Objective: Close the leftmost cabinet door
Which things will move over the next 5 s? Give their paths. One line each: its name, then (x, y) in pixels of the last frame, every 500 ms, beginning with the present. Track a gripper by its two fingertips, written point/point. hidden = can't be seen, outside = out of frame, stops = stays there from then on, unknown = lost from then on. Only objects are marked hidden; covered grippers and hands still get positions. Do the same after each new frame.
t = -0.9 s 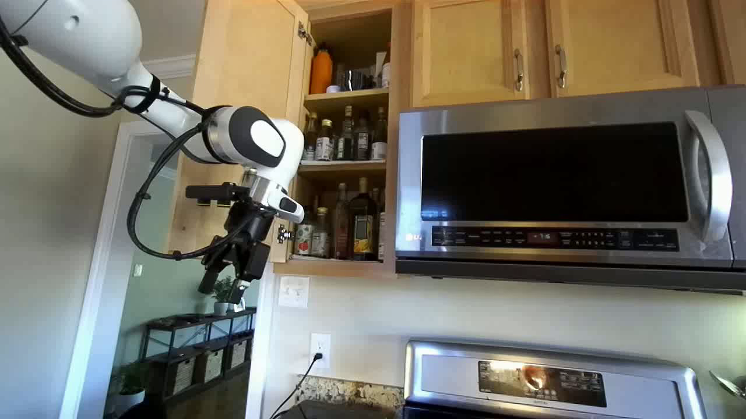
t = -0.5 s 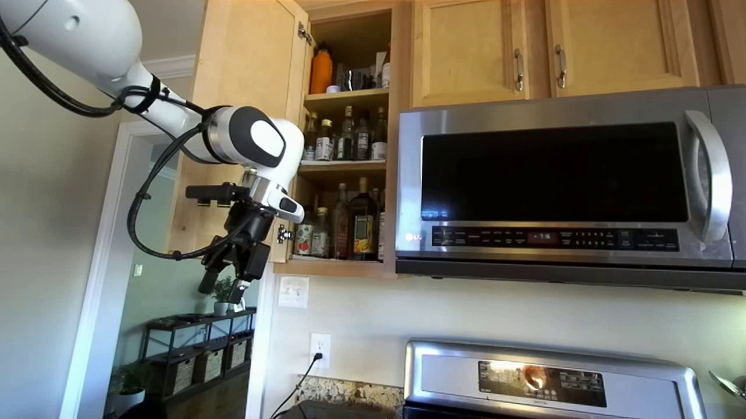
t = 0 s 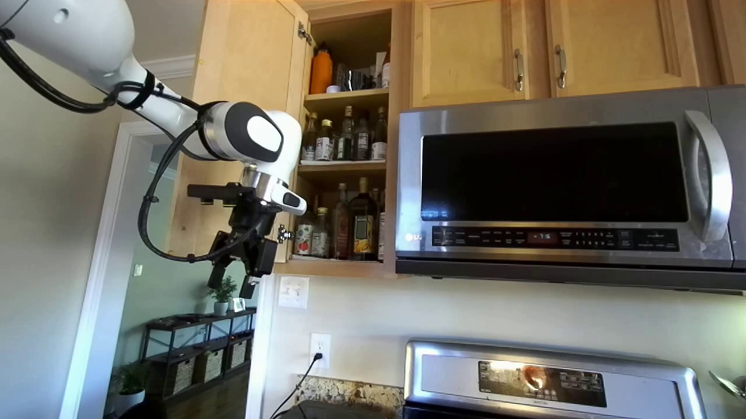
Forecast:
light wooden cabinet door: (242, 123) (242, 123) (242, 123) (242, 123) (242, 123) (242, 123) (242, 123) (242, 123) (245, 123) (256, 120) (283, 118)
gripper: (246, 299)/(217, 289) (260, 288)/(224, 279) (246, 284)/(201, 278) (213, 258)/(165, 255) (190, 244)/(143, 237) (180, 237)/(132, 230) (198, 235)/(153, 231) (206, 242)/(162, 238) (214, 235)/(172, 232) (231, 233)/(190, 234) (295, 224)/(257, 230)

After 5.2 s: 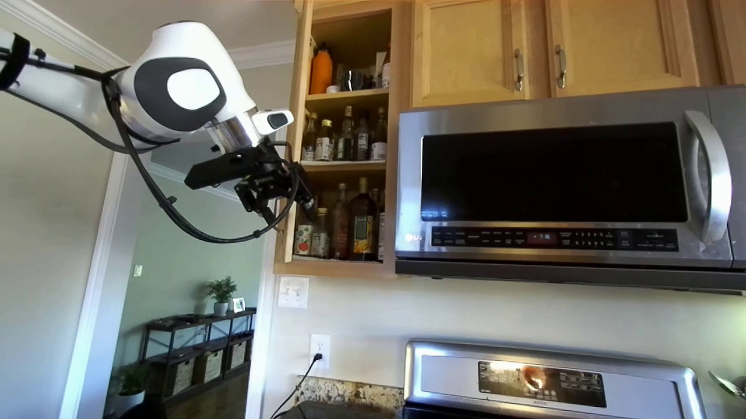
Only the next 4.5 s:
light wooden cabinet door: (296, 118) (296, 118) (296, 118) (296, 118) (304, 119) (316, 122) (329, 125) (331, 127) stops
gripper: (313, 217)/(277, 225) (305, 232)/(266, 249) (254, 237)/(227, 246) (247, 224)/(243, 225) (276, 222)/(274, 223) (308, 222)/(307, 222) (330, 232)/(329, 233) (320, 254)/(317, 255) (306, 263)/(285, 267) (297, 262)/(262, 266)

